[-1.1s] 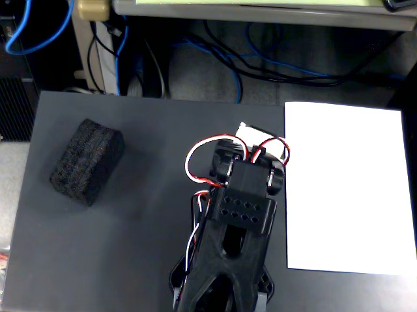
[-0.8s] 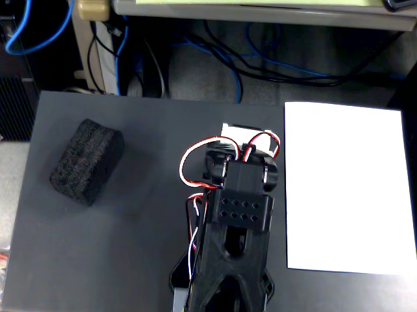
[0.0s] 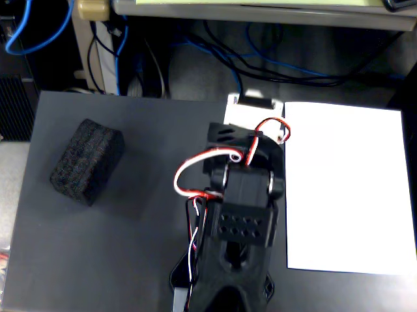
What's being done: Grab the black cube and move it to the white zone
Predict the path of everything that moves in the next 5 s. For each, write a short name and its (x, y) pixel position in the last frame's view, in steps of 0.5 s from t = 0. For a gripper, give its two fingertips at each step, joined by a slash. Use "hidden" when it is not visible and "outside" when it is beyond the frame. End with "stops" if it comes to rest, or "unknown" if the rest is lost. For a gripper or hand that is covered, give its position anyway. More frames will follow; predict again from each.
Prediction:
black foam block: (87, 162) (87, 162) (87, 162) (87, 162) (87, 162) (87, 162) (88, 162) (82, 152) (147, 99) (307, 63) (365, 108)
white robot gripper: (248, 125)/(251, 115) (227, 71)/(225, 59) (137, 129)/(61, 102) (108, 148)/(27, 121) (110, 151)/(13, 114) (114, 161)/(5, 117) (115, 179)/(30, 151) (103, 173)/(50, 153) (157, 121)/(131, 89) (297, 79)/(308, 33) (352, 128)/(375, 83)

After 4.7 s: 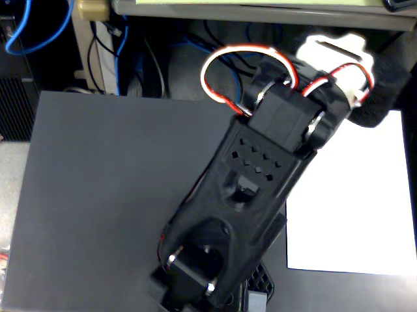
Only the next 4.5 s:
black foam block: (355, 83) (371, 124) (373, 140) (368, 154) (358, 166) stops
white robot gripper: (339, 99)/(358, 51) (360, 147)/(386, 104) (355, 165)/(397, 124) (346, 145)/(395, 106) (335, 99)/(385, 63) (291, 87)/(321, 61) (240, 83)/(242, 71) (233, 114)/(232, 104) (229, 154)/(231, 144) (226, 167)/(227, 158)

